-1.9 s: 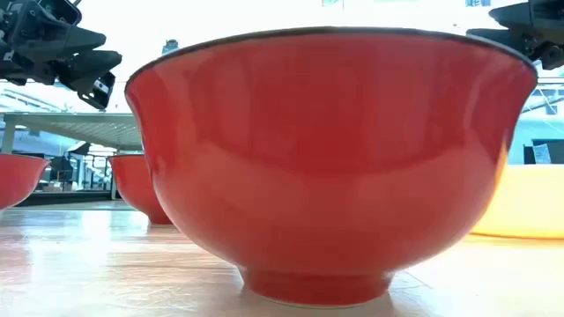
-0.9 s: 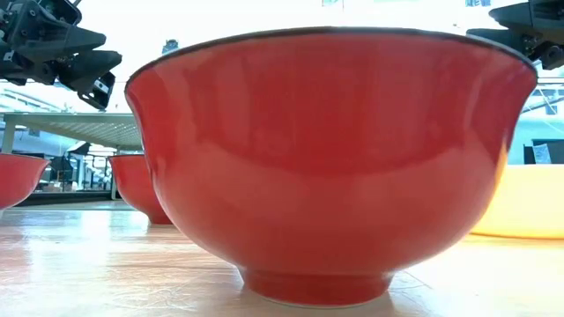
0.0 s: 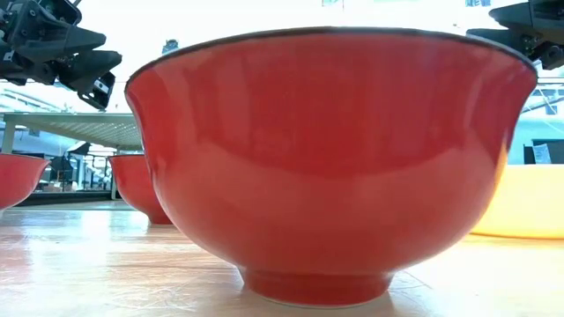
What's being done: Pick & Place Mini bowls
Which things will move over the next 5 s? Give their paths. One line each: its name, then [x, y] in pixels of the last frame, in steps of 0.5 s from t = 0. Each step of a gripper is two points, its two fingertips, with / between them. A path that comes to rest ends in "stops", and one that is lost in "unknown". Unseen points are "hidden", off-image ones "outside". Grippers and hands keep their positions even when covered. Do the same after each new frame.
robot's left gripper: [122, 53]/[103, 37] [122, 53]/[103, 37] [122, 53]/[103, 37] [122, 53]/[103, 37] [123, 52]/[105, 35] [143, 42]/[134, 29] [148, 28]/[141, 14] [180, 18]/[177, 9] [231, 52]/[232, 48] [265, 99]/[269, 99] [281, 142]/[284, 144]
robot's right gripper: [496, 40]/[477, 55] [496, 40]/[477, 55] [496, 40]/[477, 55] [496, 38]/[476, 51] [495, 35]/[476, 52] [495, 9]/[476, 25] [492, 3]/[474, 19] [467, 16]/[455, 30] [460, 23]/[450, 35] [461, 23]/[450, 35] [459, 34]/[449, 45]

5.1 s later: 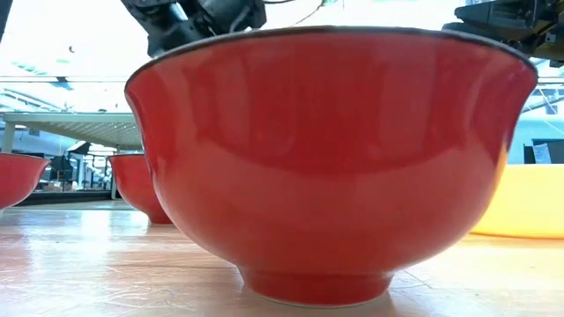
robot's left gripper: [284, 151]/[287, 153] [277, 178]/[280, 182] [280, 183]/[280, 186] [274, 188]/[274, 189] [295, 120]/[295, 120] [212, 61]/[212, 61] [180, 92]/[180, 93] [173, 110]/[173, 110] [174, 130]/[176, 130] [170, 117]/[176, 117] [186, 74]/[193, 69]
robot's right gripper: [459, 34]/[449, 45] [459, 44]/[449, 54] [459, 45]/[449, 54] [459, 44]/[449, 54] [450, 55]/[443, 64] [437, 75]/[436, 83] [426, 63]/[425, 70] [416, 53]/[416, 59] [416, 54]/[416, 61] [410, 69]/[411, 73] [398, 84]/[404, 86]

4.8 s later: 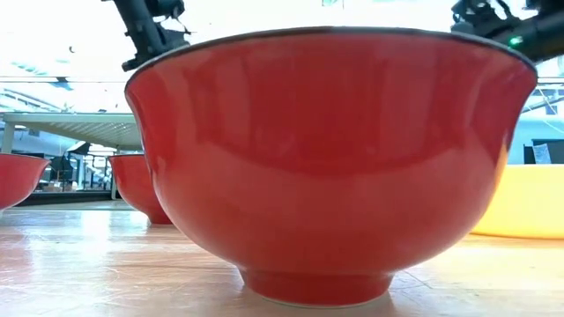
robot's left gripper: [172, 95]/[179, 93] [205, 53]/[210, 45] [222, 27]/[226, 15] [223, 17]/[226, 4] [223, 14]/[225, 2] [223, 14]/[225, 1] [223, 14]/[225, 1] [223, 14]/[225, 2] [224, 13]/[223, 4] [237, 30]/[234, 24] [283, 42]/[273, 42]
robot's right gripper: [403, 81]/[408, 84] [412, 112]/[420, 114] [418, 155]/[428, 154] [406, 173]/[416, 171] [407, 187]/[413, 183] [401, 177]/[408, 173] [409, 189]/[416, 185] [416, 195]/[416, 195] [410, 177]/[410, 177] [388, 137]/[388, 137] [404, 80]/[404, 80]

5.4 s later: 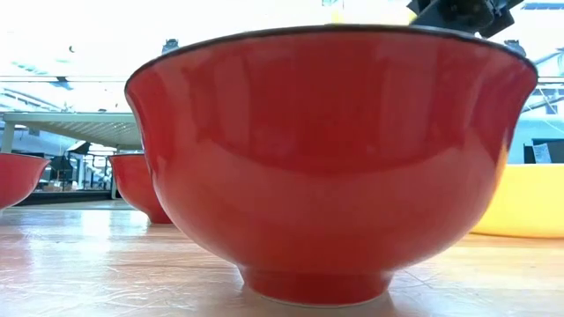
yellow bowl: [374, 42] [342, 19] [344, 17] [341, 16] [338, 15] [339, 19] hidden hidden [118, 86] [96, 97] [98, 98]
robot's left gripper: outside outside outside outside outside outside [291, 38]/[291, 38] [192, 59]/[192, 59] [139, 74]/[139, 74] [122, 98]/[122, 98] [125, 96]/[125, 96]
robot's right gripper: [406, 34]/[406, 34] [376, 7]/[376, 7] [383, 16]/[383, 16] [382, 15]/[382, 15] [394, 9]/[371, 23] outside/[384, 6] [406, 16]/[394, 27] [406, 31]/[393, 40] [409, 49]/[397, 57] [414, 60]/[400, 67] [411, 58]/[398, 65]

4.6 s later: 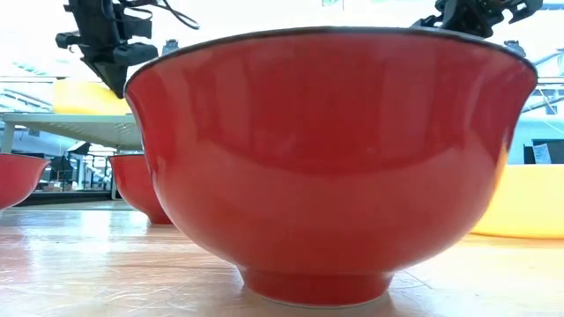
yellow bowl: [95, 98] [99, 99] [107, 100] [104, 111] stops
robot's left gripper: [122, 98]/[122, 98] [126, 95]/[126, 95] [135, 98]/[135, 98] [130, 110]/[130, 110] [135, 109]/[135, 109] [131, 107]/[139, 110] [148, 83]/[160, 84] [212, 45]/[219, 34] [231, 50]/[233, 38] [194, 93]/[182, 80] [171, 127]/[152, 118]
robot's right gripper: [414, 61]/[400, 67] [410, 57]/[397, 63] [408, 53]/[395, 60] stops

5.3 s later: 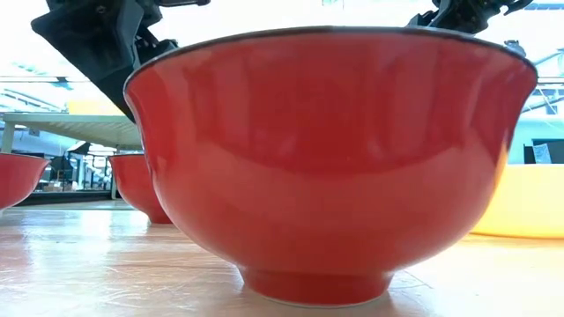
red bowl: [167, 188] [167, 188] [167, 188] hidden hidden [153, 101] [145, 100] [132, 99] [132, 100] [127, 97] [124, 96]
robot's left gripper: [168, 129]/[148, 122] [166, 183]/[146, 187] [168, 175]/[167, 175] [213, 103]/[213, 103] [227, 60]/[227, 60] [174, 94]/[175, 94] [142, 96]/[142, 96] [133, 97]/[134, 98] [130, 98]/[131, 99] [118, 92]/[119, 94] [140, 63]/[141, 63]

